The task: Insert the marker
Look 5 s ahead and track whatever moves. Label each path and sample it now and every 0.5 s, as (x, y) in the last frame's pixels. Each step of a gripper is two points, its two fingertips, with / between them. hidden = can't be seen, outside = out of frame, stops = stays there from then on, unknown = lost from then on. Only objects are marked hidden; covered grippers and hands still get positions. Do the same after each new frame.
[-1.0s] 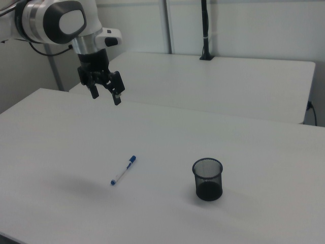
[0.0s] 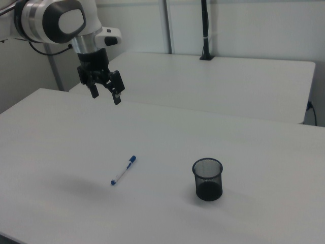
blue and white marker: (123, 170) (123, 170) (123, 170) (123, 170) (123, 170) (123, 171) (123, 171) (135, 158) (155, 139) (179, 140) (197, 143)
gripper: (118, 103)/(98, 97) (120, 103)/(97, 99) (121, 112)/(96, 110) (134, 132)/(111, 130) (139, 150)/(121, 147) (137, 162)/(123, 159) (136, 163)/(130, 161) (142, 148)/(138, 147) (168, 127)/(164, 126) (194, 126)/(190, 125) (210, 125)/(206, 124)

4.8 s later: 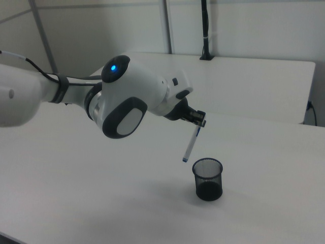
blue and white marker: (193, 140) (203, 146) (213, 153) (214, 161) (209, 171) (208, 173) stops
gripper: (204, 124)/(199, 123) (217, 132)/(213, 131) (224, 138)/(220, 136) (228, 144)/(224, 142) (231, 143)/(220, 139) (230, 132)/(211, 124) (192, 108)/(170, 99) (145, 99)/(124, 88) (118, 98)/(99, 90) (128, 104)/(108, 101) (127, 102)/(107, 99)

